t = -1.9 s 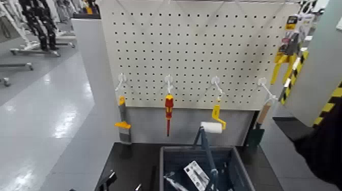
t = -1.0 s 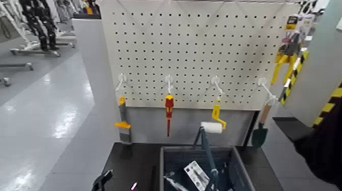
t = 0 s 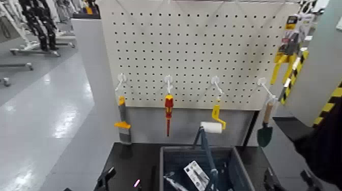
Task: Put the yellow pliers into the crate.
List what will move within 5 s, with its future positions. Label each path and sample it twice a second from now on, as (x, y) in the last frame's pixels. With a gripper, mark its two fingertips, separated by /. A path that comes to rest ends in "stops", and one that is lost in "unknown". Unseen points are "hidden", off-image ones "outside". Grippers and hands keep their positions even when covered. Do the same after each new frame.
packaged yellow pliers: (291, 46) (291, 46) (291, 46) (291, 46) (291, 46) (291, 46) (291, 46) (291, 45) (292, 43) (292, 41) (293, 36)
robot's left gripper: (115, 172)/(140, 184) (116, 172)/(140, 184) (116, 172)/(141, 184) (117, 171)/(142, 184) (119, 170)/(143, 183) (120, 169)/(144, 183) stops
robot's right gripper: (268, 174)/(303, 174) (288, 146)/(323, 145) (307, 115)/(341, 110) (313, 89)/outside (312, 71)/(337, 64) (300, 61)/(316, 54) (289, 55)/(300, 49) (279, 48)/(284, 45) (279, 46)/(280, 45) (279, 44)/(280, 44) (280, 39)/(281, 39)

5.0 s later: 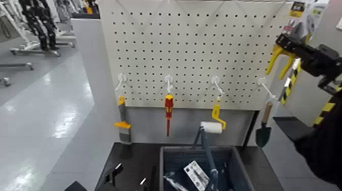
packaged yellow pliers: (293, 36) (277, 54) (254, 87) (239, 113) (231, 130) (225, 143) (219, 156) (216, 164) (218, 164) stops
robot's right gripper: (280, 39)/(281, 39) (266, 52)/(267, 51) (241, 87)/(242, 86) (227, 113)/(228, 112) (222, 130)/(223, 130) (217, 142)/(218, 142) (212, 150)/(213, 149) (212, 152)/(221, 148) (216, 146)/(229, 139) (224, 140)/(243, 133) (235, 163)/(261, 158)

